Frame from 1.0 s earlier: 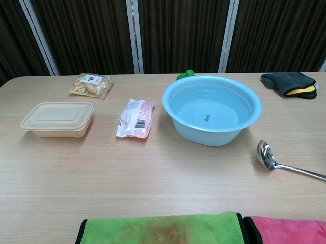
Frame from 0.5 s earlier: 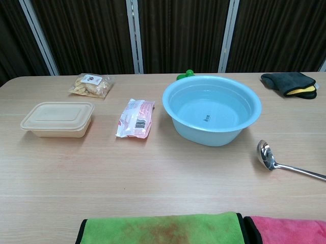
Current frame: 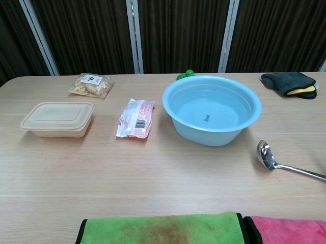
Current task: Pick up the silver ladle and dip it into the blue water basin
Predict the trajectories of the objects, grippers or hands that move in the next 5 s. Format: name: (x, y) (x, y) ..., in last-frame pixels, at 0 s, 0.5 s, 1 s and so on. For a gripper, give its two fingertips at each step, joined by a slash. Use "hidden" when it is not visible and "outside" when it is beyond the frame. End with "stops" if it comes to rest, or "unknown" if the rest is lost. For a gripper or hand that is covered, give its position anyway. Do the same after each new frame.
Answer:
silver ladle: (302, 170) (302, 170) (302, 170) (302, 170) (302, 170) (302, 170) (302, 170) (303, 174) (309, 188) (309, 193) (312, 176)
robot gripper with orange fingertips: outside outside outside outside outside (323, 168)/(325, 186) (321, 170)/(325, 188) (321, 173)/(325, 186) (323, 178)/(325, 183) outside outside

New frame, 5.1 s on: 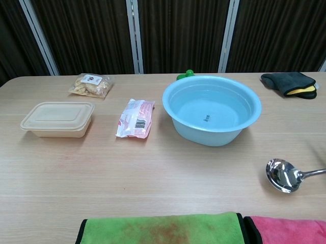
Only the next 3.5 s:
silver ladle: (313, 173) (315, 149) (305, 119) (273, 98) (255, 106) (246, 114) (242, 113) (234, 99)
blue water basin: (212, 110) (212, 110) (212, 110) (212, 110) (212, 110) (212, 110) (210, 110) (204, 111)
robot gripper with orange fingertips: outside outside outside (305, 79)/(303, 86) (279, 94)/(278, 100) (264, 104)/(265, 111) (260, 102)/(261, 109) (254, 85)/(256, 93)

